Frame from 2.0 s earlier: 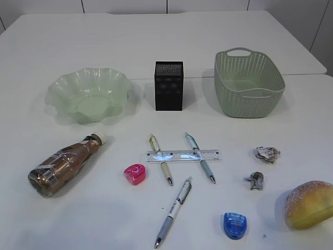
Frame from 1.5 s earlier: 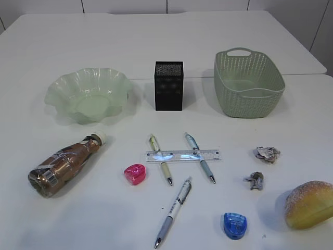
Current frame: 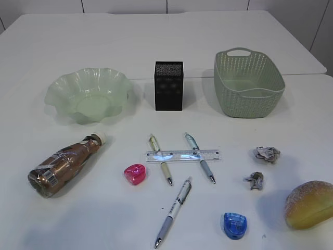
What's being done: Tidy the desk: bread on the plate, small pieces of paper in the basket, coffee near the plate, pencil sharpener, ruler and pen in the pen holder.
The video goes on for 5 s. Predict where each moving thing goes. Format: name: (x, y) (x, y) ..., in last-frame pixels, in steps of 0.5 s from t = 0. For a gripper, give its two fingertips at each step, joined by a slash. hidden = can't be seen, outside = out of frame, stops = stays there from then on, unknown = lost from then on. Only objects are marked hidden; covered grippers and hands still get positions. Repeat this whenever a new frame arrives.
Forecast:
robot's right gripper: outside outside outside outside outside outside outside outside outside/(332, 181) outside/(326, 187) outside/(325, 192)

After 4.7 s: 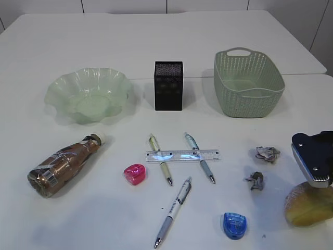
sugar-dusted bread roll: (312, 204) (313, 203) (312, 203) (304, 201) (293, 189) (298, 157) (282, 128) (245, 81) (240, 68) (194, 56) (161, 69)
robot's left gripper: outside outside outside outside outside outside outside outside outside (49, 53)/(52, 47) (62, 54)/(68, 59)
robot's right gripper: outside/(325, 188) outside/(326, 196) outside/(329, 201) (323, 215)/(319, 206) (316, 201)/(313, 192) (322, 169)/(320, 158) (310, 146)/(309, 135) (258, 109)/(260, 101) (248, 98)/(251, 91) (206, 88)/(209, 81) (172, 100)/(177, 94)

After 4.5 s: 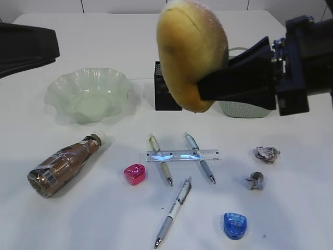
sugar-dusted bread roll: (193, 56) (161, 69) (163, 69) (163, 65) (163, 62) (166, 61) (169, 59) (168, 57) (167, 55) stops
robot's left gripper: (50, 54)/(53, 48) (63, 54)/(69, 59) (118, 37)/(123, 43) (141, 44)/(149, 51) (139, 40)/(151, 48) (153, 47)/(165, 54) (156, 39)/(167, 45) (159, 41)/(164, 44) (158, 36)/(164, 39) stops
robot's right gripper: (204, 88)/(208, 81) (172, 100)/(176, 95) (172, 100)/(176, 94) (172, 95)/(177, 90) (170, 95)/(175, 90) (171, 95)/(175, 90) (172, 96)/(177, 91) (172, 95)/(177, 91) (166, 98)/(182, 83) (189, 87)/(205, 73) (229, 113)/(242, 94)

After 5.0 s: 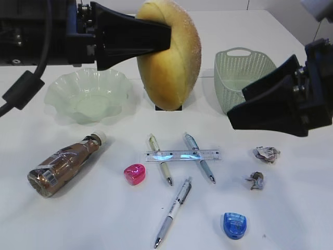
sugar-dusted bread roll: (169, 54) (168, 54) (161, 53) (143, 52) (111, 50) (79, 47) (83, 55) (87, 67) (87, 73) (89, 76) (93, 80)
robot's left gripper: (159, 36)/(164, 39) (158, 37)/(164, 39) (154, 37)/(160, 40) (136, 37)/(144, 40) (80, 30)/(90, 31) (69, 32)/(79, 33) (75, 42)/(85, 42) (82, 54)/(91, 55) (80, 64)/(88, 64) (84, 65)/(96, 66) (78, 64)/(98, 64)
robot's right gripper: (232, 118)/(244, 98) (288, 145)/(306, 122) outside outside outside outside outside stops

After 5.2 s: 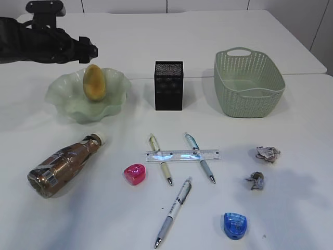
robot's left gripper: (74, 51)/(95, 52) (68, 32)/(90, 31) (119, 41)/(131, 33) (110, 94)/(122, 92) (61, 83)/(81, 90) (14, 112)/(37, 120) outside outside outside outside outside
robot's right gripper: outside outside outside outside outside outside outside outside outside (315, 161)/outside (288, 169)/(312, 161)

